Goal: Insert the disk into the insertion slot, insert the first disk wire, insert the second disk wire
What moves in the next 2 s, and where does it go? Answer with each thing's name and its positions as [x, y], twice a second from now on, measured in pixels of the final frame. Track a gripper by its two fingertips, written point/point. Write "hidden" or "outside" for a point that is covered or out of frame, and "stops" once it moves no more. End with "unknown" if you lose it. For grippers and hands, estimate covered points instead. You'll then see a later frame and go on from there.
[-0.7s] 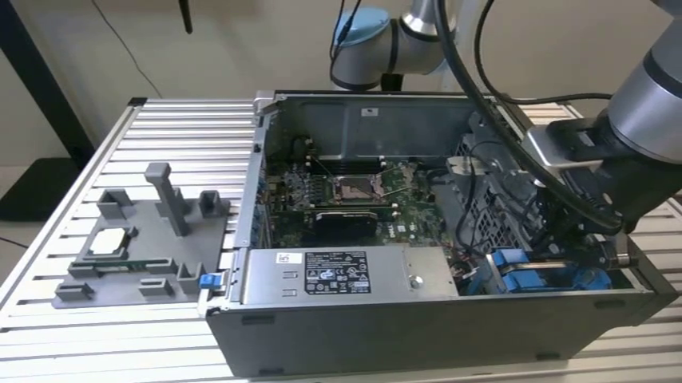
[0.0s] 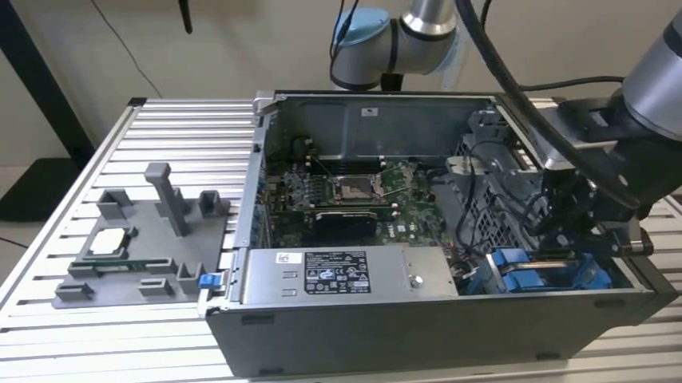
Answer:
gripper: [537, 200]/[573, 270] [546, 185]/[585, 256] [555, 171]/[597, 242] [557, 167]/[599, 238] [556, 165]/[598, 237]

